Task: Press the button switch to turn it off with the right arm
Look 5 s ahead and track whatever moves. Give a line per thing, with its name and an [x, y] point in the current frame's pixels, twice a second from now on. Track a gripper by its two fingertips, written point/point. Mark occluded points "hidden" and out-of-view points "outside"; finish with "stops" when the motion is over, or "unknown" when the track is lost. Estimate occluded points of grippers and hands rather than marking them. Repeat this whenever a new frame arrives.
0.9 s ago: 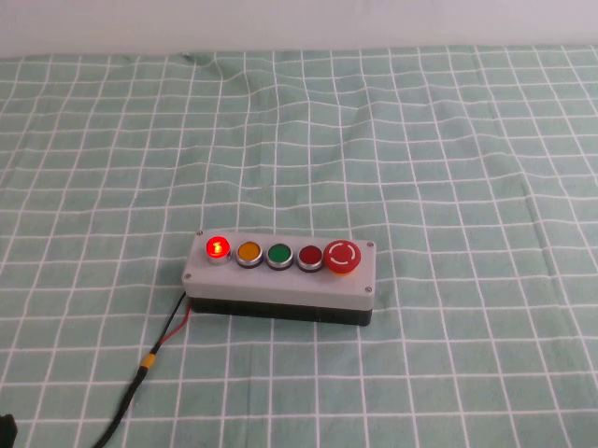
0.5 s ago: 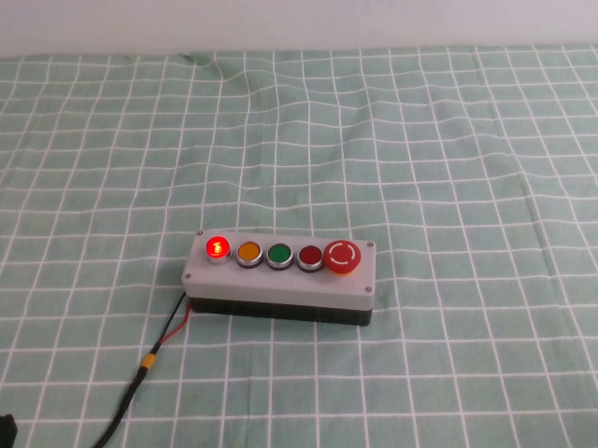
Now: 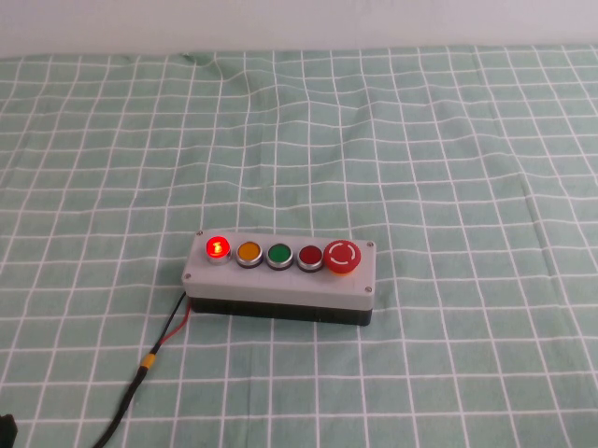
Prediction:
robot's right gripper: outside outside outside outside outside outside [444, 124]/[444, 124] [277, 183]/[278, 183] [229, 217]/[229, 217] [228, 218]/[228, 218] [217, 222]/[217, 222]

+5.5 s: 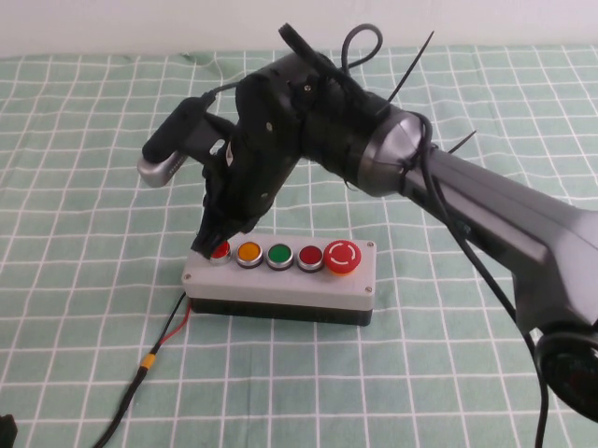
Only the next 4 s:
robot's right gripper: [224, 224]/[224, 224] [217, 170]/[217, 170] [277, 71]/[277, 71] [485, 219]/[485, 219] outside outside outside outside outside

